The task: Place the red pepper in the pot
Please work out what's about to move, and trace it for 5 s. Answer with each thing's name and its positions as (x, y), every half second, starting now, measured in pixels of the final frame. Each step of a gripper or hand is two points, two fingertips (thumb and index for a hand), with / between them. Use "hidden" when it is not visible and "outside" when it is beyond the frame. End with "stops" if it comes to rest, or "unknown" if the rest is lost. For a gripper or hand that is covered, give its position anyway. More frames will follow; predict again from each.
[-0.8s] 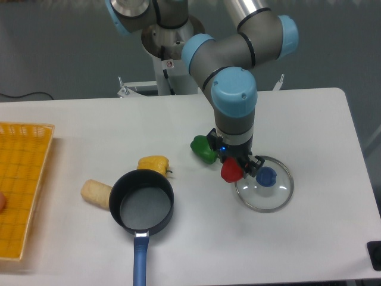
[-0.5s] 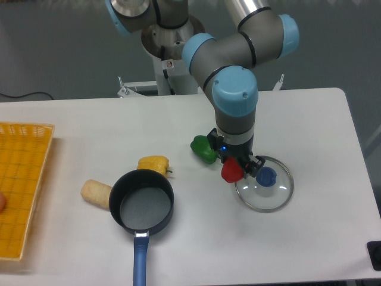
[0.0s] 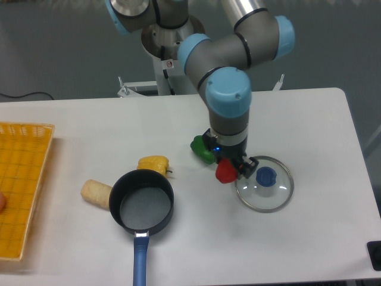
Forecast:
red pepper: (227, 170) (195, 178) (164, 186) (155, 191) (148, 196) (145, 200) (143, 203) (143, 204) (144, 205) (146, 206) (147, 207)
gripper: (238, 173)/(226, 164) (210, 180)/(198, 172) (172, 189)/(160, 181) (160, 194)/(147, 187) (157, 199)/(144, 193) (155, 201)/(142, 195) (152, 204)/(138, 198) (152, 205)/(139, 199) (155, 206)/(141, 200) stops

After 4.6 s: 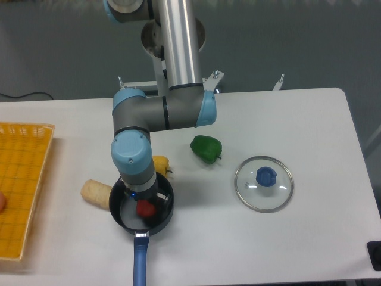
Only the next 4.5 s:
red pepper: (146, 206) (148, 207) (149, 208) (150, 209) (147, 211) (146, 210) (147, 210) (166, 208) (175, 203) (179, 199)
dark pot with blue handle: (142, 210) (142, 210) (142, 210) (142, 210) (142, 210) (142, 210) (142, 211) (160, 208) (168, 201) (172, 197)
human hand: outside outside outside (144, 285)/(117, 279) (151, 282)/(123, 273) (150, 282)/(131, 273) (150, 285)/(134, 273) (139, 278)/(128, 262) (125, 254)/(118, 237) (115, 237)/(111, 220)
gripper: (155, 206)/(142, 200) (155, 207)/(142, 201) (160, 207)/(142, 199) (163, 208)/(139, 197) (164, 208)/(138, 197) (163, 206)/(135, 194) (170, 200)/(140, 188) (201, 186)/(171, 171) (240, 176)/(210, 159) (263, 171)/(239, 147)

